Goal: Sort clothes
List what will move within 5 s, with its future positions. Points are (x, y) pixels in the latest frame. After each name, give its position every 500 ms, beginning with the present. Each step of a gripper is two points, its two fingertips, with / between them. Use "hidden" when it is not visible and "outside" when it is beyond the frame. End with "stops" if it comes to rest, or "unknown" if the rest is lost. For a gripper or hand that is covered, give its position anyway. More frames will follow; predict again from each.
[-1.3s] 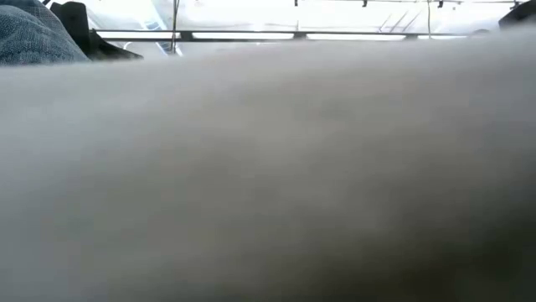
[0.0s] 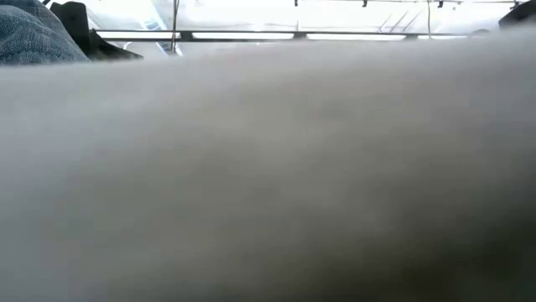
right gripper: outside outside outside outside outside outside (380, 46)/(405, 55) (347, 51)/(382, 57) (330, 65)/(363, 68) (335, 70)/(351, 72) (335, 55)/(343, 56)

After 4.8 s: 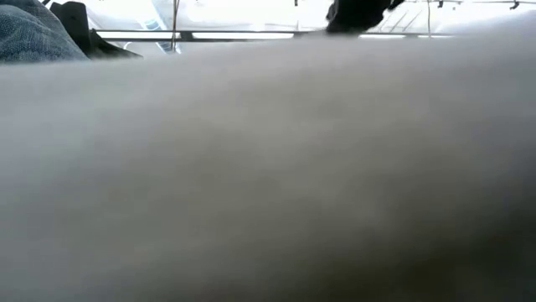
grey garment: hidden hidden (293, 29) (317, 28) (341, 26) (356, 25) hidden hidden hidden hidden hidden
left gripper: (143, 57)/(138, 64) (142, 57)/(137, 64) (140, 56)/(135, 64) (136, 60)/(131, 67) (132, 65)/(126, 71) (129, 68)/(123, 74) stops
right gripper: (335, 55)/(343, 56) outside outside outside outside outside (324, 52)/(349, 52) (318, 55)/(348, 55) outside outside (417, 65)/(429, 68)

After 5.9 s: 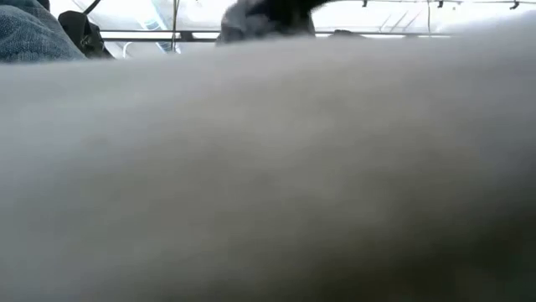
grey garment: (264, 37) (281, 32) (297, 35) hidden hidden hidden hidden hidden hidden hidden hidden
left gripper: (127, 69)/(121, 75) (127, 69)/(121, 75) (127, 69)/(121, 75) (127, 69)/(121, 75) (127, 70)/(121, 75) (146, 61)/(141, 68) (170, 48)/(165, 58) (193, 36)/(188, 49) (191, 67)/(159, 77) (212, 63)/(171, 71) (228, 41)/(181, 48)
right gripper: (258, 15)/(268, 20) outside (290, 13)/(300, 17) (313, 53)/(329, 55) (334, 56)/(362, 57) (356, 51)/(386, 54) (379, 46)/(409, 52) (402, 42)/(431, 50) (425, 6)/(425, 23) (433, 6)/(431, 26) (440, 15)/(440, 33)

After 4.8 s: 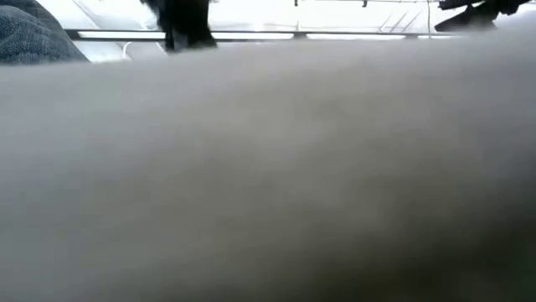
black garment: hidden hidden hidden hidden hidden (278, 26) (251, 29) hidden hidden hidden hidden
left gripper: (224, 60)/(178, 67) (233, 12)/(184, 19) (219, 67)/(176, 74) (212, 92)/(185, 96) (228, 64)/(220, 65) (286, 17)/(278, 18) outside outside (272, 75)/(264, 78) outside outside
right gripper: (439, 6)/(435, 28) (441, 28)/(448, 40) (440, 18)/(434, 37) (440, 18)/(434, 37) (440, 18)/(434, 37) (440, 18)/(434, 37) (440, 18)/(434, 37) (440, 19)/(435, 37) (441, 20)/(435, 37) (441, 22)/(439, 37) (441, 24)/(442, 38)

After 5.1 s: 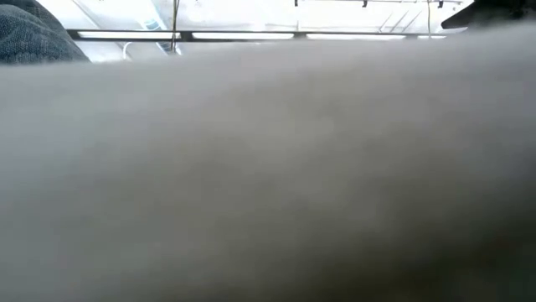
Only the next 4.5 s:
left gripper: outside outside (130, 105)/(117, 107) (165, 94)/(153, 97) (216, 40)/(208, 41) (258, 20)/(235, 21) (291, 37)/(240, 40) (279, 62)/(240, 64) (267, 39)/(228, 41) (254, 16)/(216, 20)

